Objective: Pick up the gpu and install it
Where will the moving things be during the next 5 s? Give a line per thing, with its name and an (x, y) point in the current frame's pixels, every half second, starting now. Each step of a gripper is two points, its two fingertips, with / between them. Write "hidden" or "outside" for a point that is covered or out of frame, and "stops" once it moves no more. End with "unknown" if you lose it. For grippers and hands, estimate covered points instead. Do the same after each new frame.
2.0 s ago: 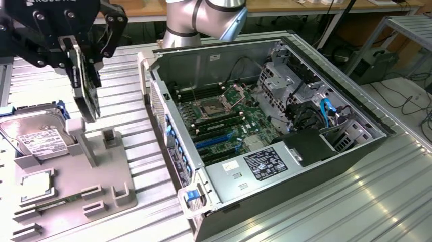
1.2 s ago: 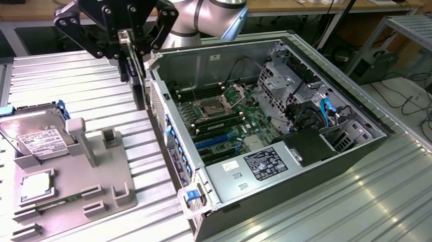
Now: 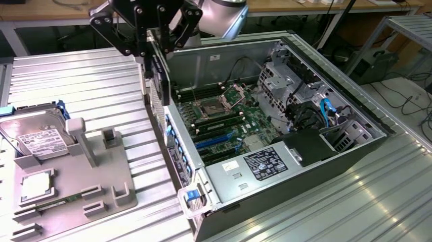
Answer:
green graphics card: (159, 71) (169, 69) (179, 68) (188, 67) (203, 65) (219, 63) (228, 61) (235, 60) (243, 59) (250, 58) (254, 57)
gripper: (161, 73)/(149, 75) (170, 72)/(158, 74) (179, 71)/(167, 73) (189, 69)/(178, 71) (203, 68)/(193, 69) (215, 66)/(205, 68) (224, 64)/(214, 66) (233, 63)/(224, 65) (240, 63)/(231, 64) (246, 62)/(238, 64) (250, 62)/(242, 64)

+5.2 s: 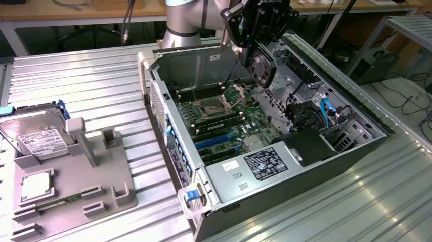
green graphics card: (256, 56) (261, 56) (264, 55) (264, 55) (264, 55) (264, 55) (262, 54) (261, 53) (259, 52) stops
gripper: (252, 62)/(244, 63) (258, 61)/(250, 63) (263, 61)/(255, 62) stops

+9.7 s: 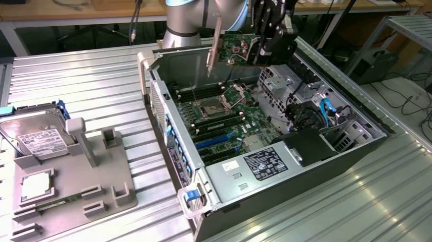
green graphics card: (254, 49) (254, 50) (254, 50) (254, 50) (253, 51) (253, 52) (252, 54) (251, 57) (250, 61) (249, 64) (248, 67)
gripper: (256, 57)/(259, 62) (255, 57)/(259, 63) (255, 57)/(259, 63) (254, 57)/(259, 63) (254, 58)/(258, 63) (254, 58)/(258, 64) (252, 61)/(257, 67) (251, 63)/(256, 69) (250, 67)/(255, 72) (249, 70)/(253, 76) (248, 73)/(252, 79)

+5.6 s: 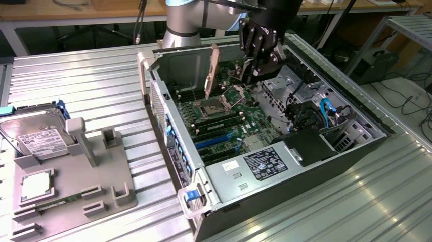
green graphics card: (246, 70) (246, 72) (245, 74) (244, 75) (244, 77) (243, 78) (243, 79) (242, 79) (242, 79) stops
gripper: (247, 75)/(252, 81) (246, 77)/(250, 83) (246, 81)/(250, 87) (245, 82)/(249, 88) (245, 83)/(249, 89) (244, 83)/(248, 89) (243, 84)/(248, 90) (243, 84)/(247, 90) (243, 85)/(247, 91) stops

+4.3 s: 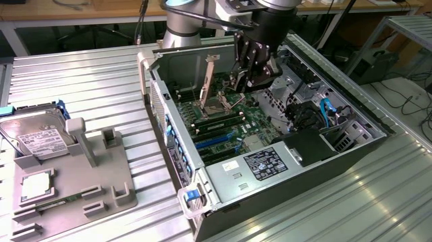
green graphics card: (241, 80) (240, 81) (239, 84) (238, 86) (236, 88) (235, 90) (234, 90) (234, 91) (231, 94) (228, 97) (226, 101)
gripper: (242, 85)/(246, 91) (241, 86)/(245, 92) (240, 89)/(244, 95) (240, 90)/(244, 96) (239, 93)/(243, 99) (238, 94)/(241, 100) (237, 95)/(241, 101) (237, 95)/(241, 101) (235, 97)/(238, 103) (233, 101)/(236, 107) (232, 104)/(235, 110)

